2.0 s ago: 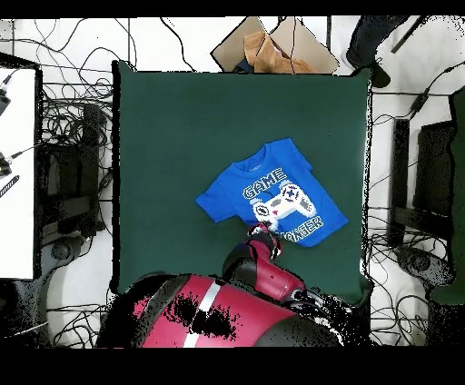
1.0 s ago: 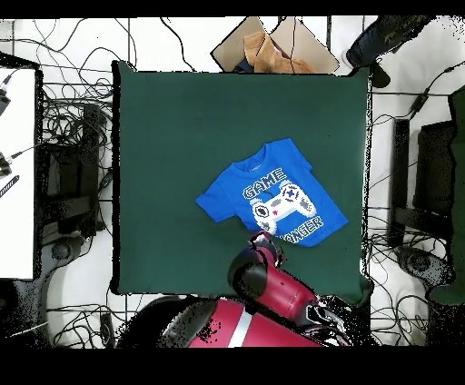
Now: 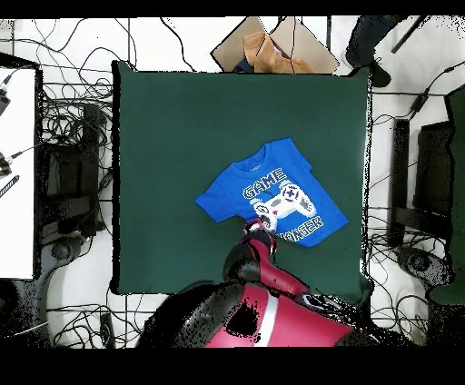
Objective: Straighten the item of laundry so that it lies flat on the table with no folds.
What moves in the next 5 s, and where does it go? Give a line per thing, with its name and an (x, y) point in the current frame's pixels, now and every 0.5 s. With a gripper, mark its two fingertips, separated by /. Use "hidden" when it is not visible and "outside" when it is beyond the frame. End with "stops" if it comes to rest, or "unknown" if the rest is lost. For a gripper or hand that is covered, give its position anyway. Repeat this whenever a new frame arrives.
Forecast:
blue printed T-shirt: (274, 195) (274, 195) (272, 196) (270, 201) (269, 212) (273, 214) (275, 214) (275, 214) (274, 212) stops
gripper: (263, 220)/(271, 230) (263, 220)/(270, 229) (261, 231)/(261, 231) (255, 239)/(255, 239) (262, 253)/(262, 253) (272, 255)/(272, 255) (272, 255)/(272, 255) (272, 253)/(273, 254) (268, 245)/(271, 248) (272, 240)/(275, 243) (276, 239)/(276, 239)

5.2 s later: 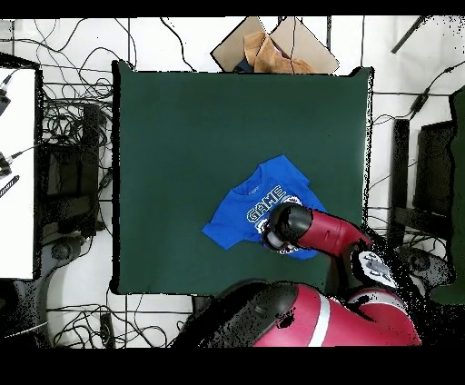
gripper: (278, 238)/(278, 238) (274, 228)/(284, 237) (273, 223)/(282, 232) (271, 210)/(280, 218) (274, 205)/(283, 213) (274, 205)/(284, 212) (275, 203)/(285, 211) (272, 195)/(281, 203) (264, 179)/(273, 187) (259, 179)/(269, 187) (262, 179)/(269, 184)

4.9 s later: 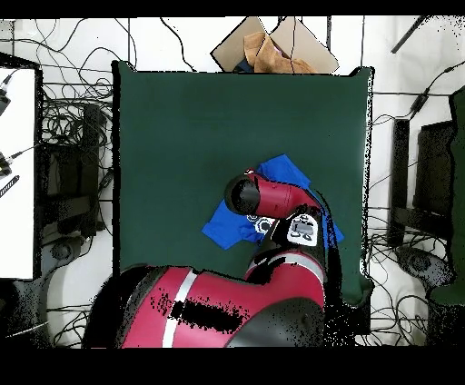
blue printed T-shirt: (275, 210) (275, 209) (275, 208) (275, 208) (273, 206) (267, 198) (259, 183) (253, 176) (248, 169) (243, 164) (241, 163)
gripper: (262, 179)/(269, 184) (266, 180)/(266, 180) (266, 179)/(266, 179) (265, 178)/(265, 178) (262, 177)/(262, 177) (250, 164)/(250, 164) (239, 150)/(239, 150) (230, 144)/(230, 144) (222, 135)/(222, 135) (212, 125)/(219, 133) (206, 132)/(214, 141)

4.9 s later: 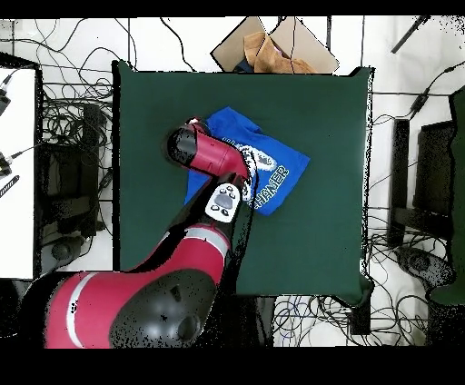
blue printed T-shirt: (240, 163) (241, 164) (244, 166) (245, 166) (244, 166) (238, 166) (223, 166) (209, 166) stops
gripper: (205, 127)/(214, 136) (210, 147)/(218, 156) (225, 163)/(233, 172) (233, 160)/(241, 170) (224, 155)/(231, 165) (208, 155)/(215, 165) (187, 156)/(194, 166) (171, 156)/(179, 166) (173, 160)/(177, 166) (180, 162)/(181, 163) (177, 157)/(184, 167)

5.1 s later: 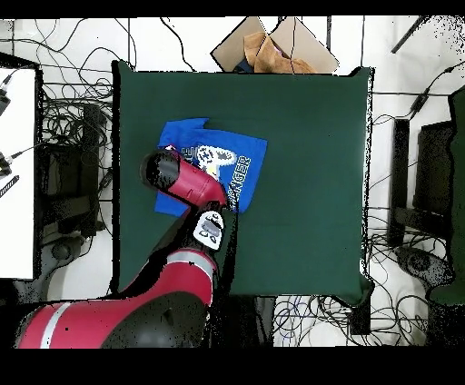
gripper: (177, 156)/(185, 167) (186, 153)/(193, 164) (194, 149)/(201, 162) (219, 166)/(226, 177) (237, 190)/(244, 200) (258, 207)/(266, 217) (260, 206)/(269, 215) (266, 202)/(275, 211) (272, 198)/(281, 208) (272, 194)/(281, 204) (257, 195)/(266, 204)

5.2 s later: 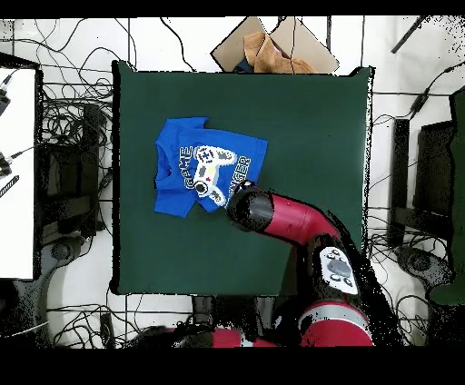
gripper: (249, 191)/(258, 200) (244, 185)/(254, 193) (246, 180)/(256, 189) (241, 182)/(251, 191) (227, 189)/(237, 197) (217, 196)/(227, 204) (222, 203)/(232, 212) (233, 208)/(243, 218) (231, 205)/(240, 215) (218, 202)/(227, 212) (203, 204)/(213, 213)

